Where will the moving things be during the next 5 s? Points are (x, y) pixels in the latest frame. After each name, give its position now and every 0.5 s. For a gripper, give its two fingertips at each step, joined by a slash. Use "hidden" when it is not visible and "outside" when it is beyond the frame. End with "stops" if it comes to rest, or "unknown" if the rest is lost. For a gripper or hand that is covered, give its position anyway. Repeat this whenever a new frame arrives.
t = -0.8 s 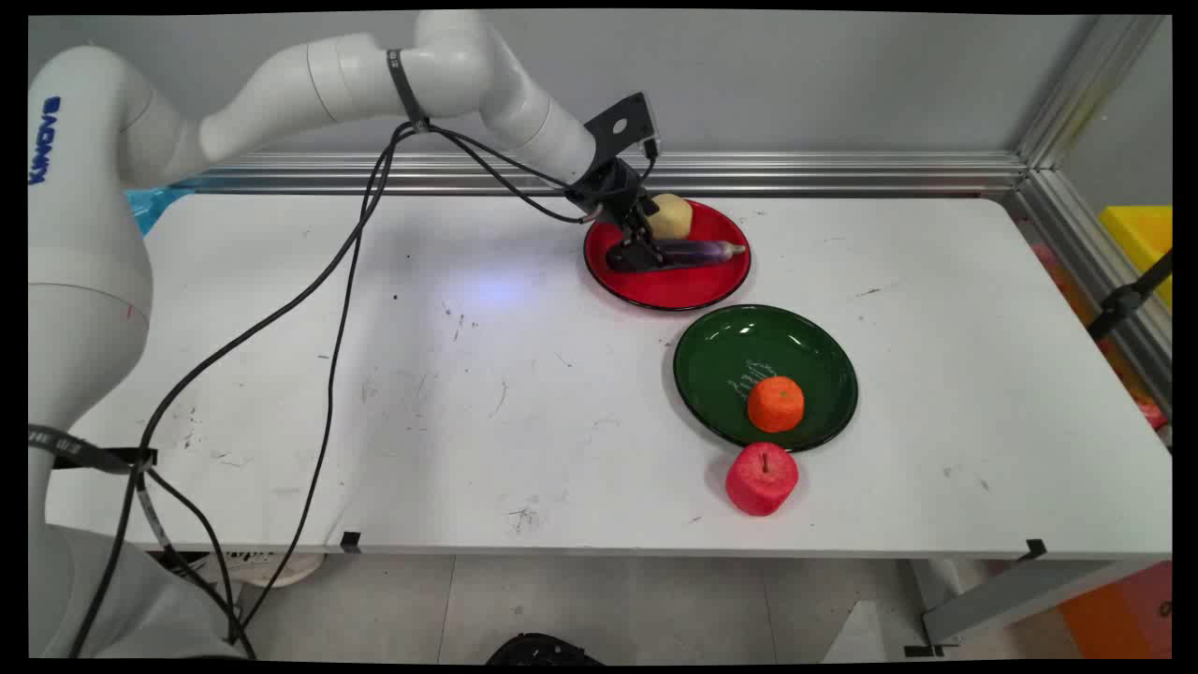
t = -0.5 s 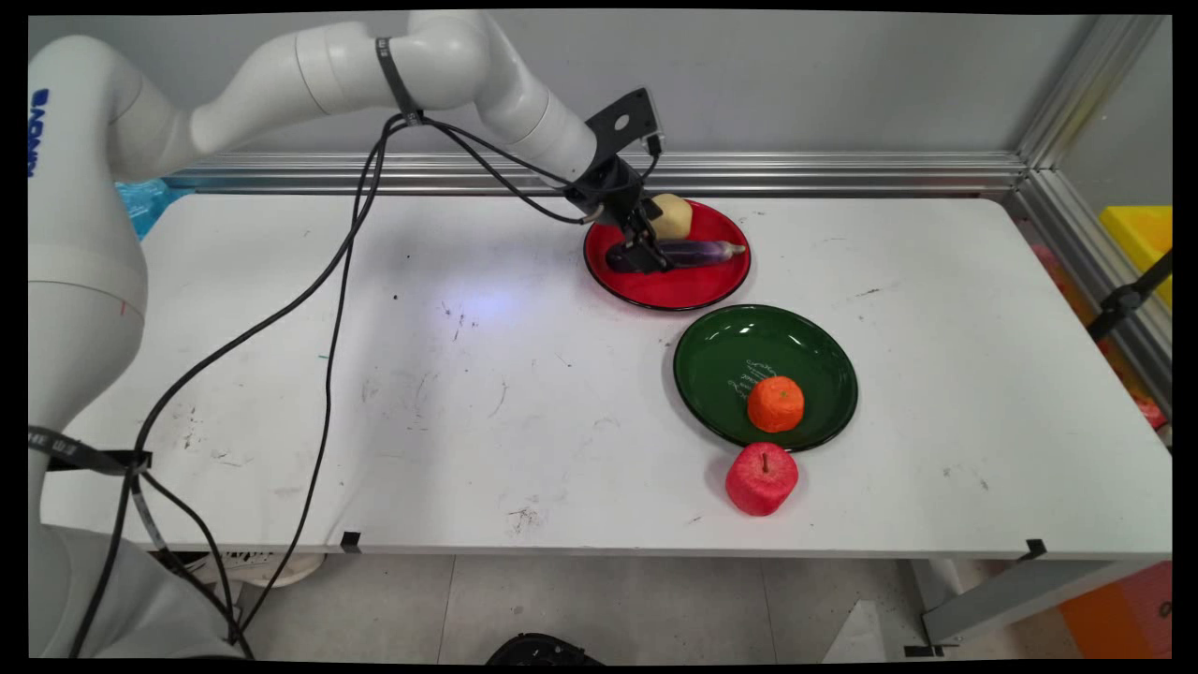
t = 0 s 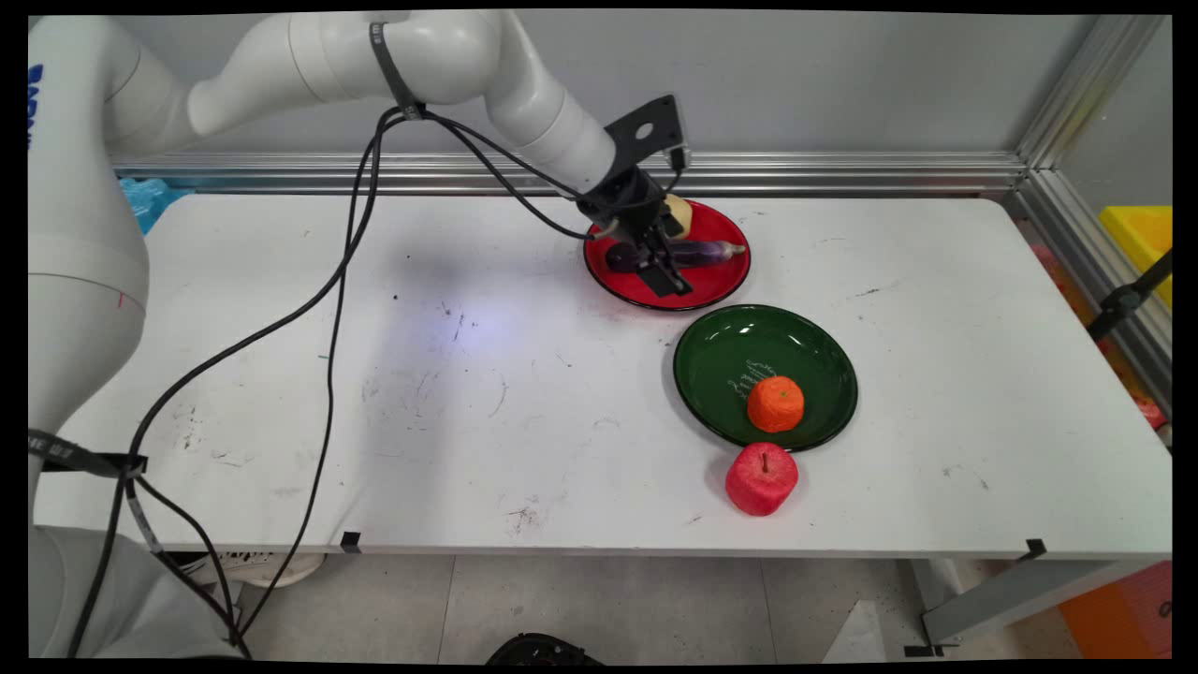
orange: (775, 404) (775, 404) (775, 404) (775, 404) (775, 404) (778, 406) (777, 400) (765, 363) (739, 308) (710, 267) (694, 257)
gripper: (674, 292)/(670, 253) (723, 329)/(714, 286) (760, 371)/(751, 326) (774, 411)/(765, 364) (775, 431)/(766, 384) (782, 434)/(771, 391) (780, 421)/(771, 385) (766, 380)/(759, 348) (739, 323)/(734, 294) (710, 282)/(706, 254) (694, 270)/(690, 244)

